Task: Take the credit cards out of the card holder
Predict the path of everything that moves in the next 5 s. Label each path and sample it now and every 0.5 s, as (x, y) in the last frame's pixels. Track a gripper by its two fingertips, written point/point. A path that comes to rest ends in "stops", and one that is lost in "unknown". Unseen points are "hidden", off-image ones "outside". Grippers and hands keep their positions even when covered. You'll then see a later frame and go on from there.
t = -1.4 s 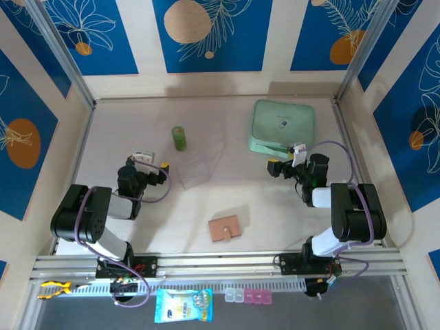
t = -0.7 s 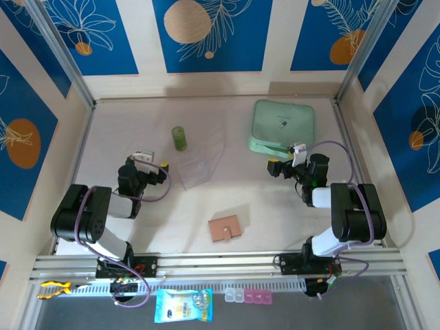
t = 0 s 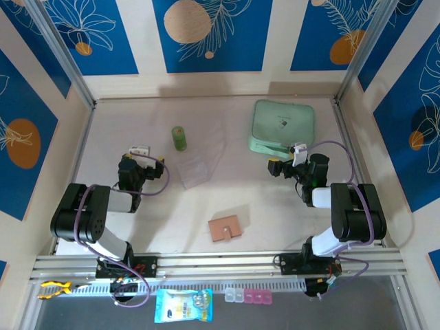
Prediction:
clear plastic tray: (193, 173) (193, 173) (193, 173) (193, 173) (194, 173) (194, 172) (195, 172) (208, 164) (219, 159) stops
robot's left gripper: (134, 155)/(158, 158) (128, 153)/(152, 154) (125, 152)/(145, 147) (151, 171)/(165, 164) (172, 171)/(178, 169) (176, 170)/(180, 168) (178, 170)/(179, 170) (188, 160)/(189, 159) (206, 154)/(207, 154) (209, 153)/(211, 153) (209, 153)/(211, 153)
robot's right gripper: (271, 159)/(290, 153) (267, 150)/(288, 144) (246, 153)/(264, 149) (229, 165)/(245, 162) (228, 165)/(245, 162) (229, 166)/(246, 163) (230, 164)/(247, 161) (235, 162)/(253, 160) (248, 161)/(266, 161) (249, 163)/(267, 164) (249, 164)/(267, 165)

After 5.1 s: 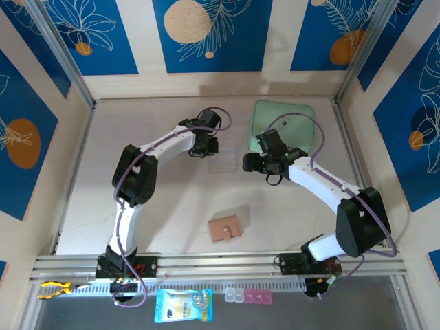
brown leather card holder: (225, 228) (225, 228) (225, 228) (225, 228) (225, 228) (225, 228) (225, 228) (224, 231) (218, 228) (216, 225) (217, 225)
robot's left gripper: (209, 153)/(210, 153) (207, 153)/(208, 153) (206, 153)/(208, 153) (205, 146)/(210, 145) (194, 147)/(202, 147) (174, 147)/(183, 148) stops
robot's right gripper: (248, 164)/(266, 165) (248, 165)/(266, 165) (248, 164)/(266, 164) (240, 173)/(258, 176) (232, 187)/(248, 203) (233, 210)/(246, 233) (230, 216)/(242, 237) (230, 218)/(241, 237) (226, 207)/(235, 226) (220, 206)/(233, 228) (209, 213)/(225, 232)

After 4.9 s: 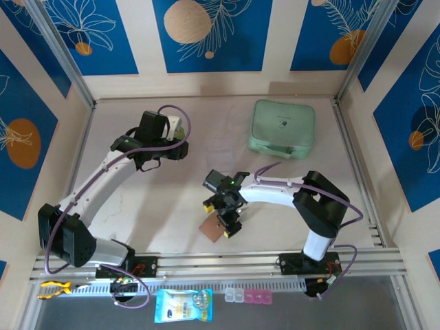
brown leather card holder: (216, 225) (219, 223) (222, 220) (223, 213) (221, 203) (220, 200) (220, 197) stops
robot's left gripper: (174, 146)/(184, 148) (174, 146)/(185, 148) (174, 146)/(185, 149) (176, 148)/(187, 149) (176, 163)/(186, 162) (175, 178)/(185, 175) (180, 181)/(189, 178) (184, 184)/(192, 181) (198, 186)/(199, 185) (207, 191)/(207, 191) (207, 195)/(208, 194)
robot's right gripper: (211, 213)/(227, 232) (208, 216)/(224, 233) (210, 217)/(224, 231) (220, 209)/(237, 218) (211, 201)/(229, 202) (211, 201)/(229, 201) (211, 197)/(230, 196) (209, 195)/(230, 194) (217, 190)/(234, 190) (218, 191)/(229, 191) (217, 192)/(225, 191)

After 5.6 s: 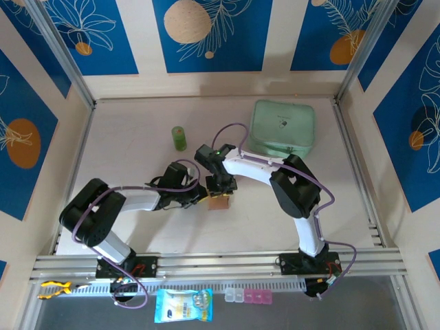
robot's left gripper: (208, 196)/(208, 196) (207, 197)/(208, 197) (206, 199)/(206, 199) (205, 200)/(205, 200) (205, 200)/(205, 199) (205, 199)/(205, 199) (206, 193)/(207, 193) (197, 184)/(198, 183) (193, 182)/(195, 182) (200, 192)/(200, 191) (202, 197)/(202, 196)
robot's right gripper: (218, 195)/(225, 194) (220, 195)/(224, 194) (223, 193)/(227, 192) (231, 193)/(236, 193) (230, 196)/(235, 197) (230, 195)/(233, 196) (233, 193)/(234, 193) (235, 185)/(236, 185) (218, 184)/(219, 183) (234, 189)/(236, 189) (242, 194)/(244, 194)

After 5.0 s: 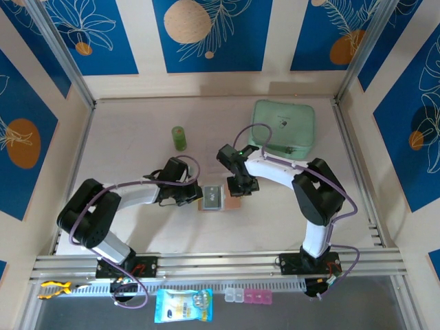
robot's right gripper: (242, 194)/(244, 194) (243, 196)/(248, 195) (243, 196)/(252, 194) (248, 194)/(261, 192) (249, 195)/(262, 193) (238, 186)/(249, 184) (229, 193)/(240, 191) (235, 197)/(247, 196) (234, 197)/(247, 196) (229, 191)/(241, 190) (223, 194)/(232, 194)

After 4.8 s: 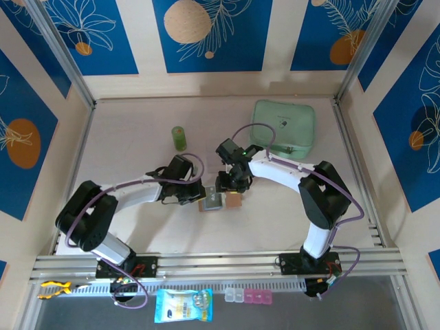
robot's right gripper: (222, 191)/(232, 191) (225, 197)/(234, 198) (227, 197)/(235, 198) (220, 191)/(228, 192) (218, 192)/(224, 194) stops

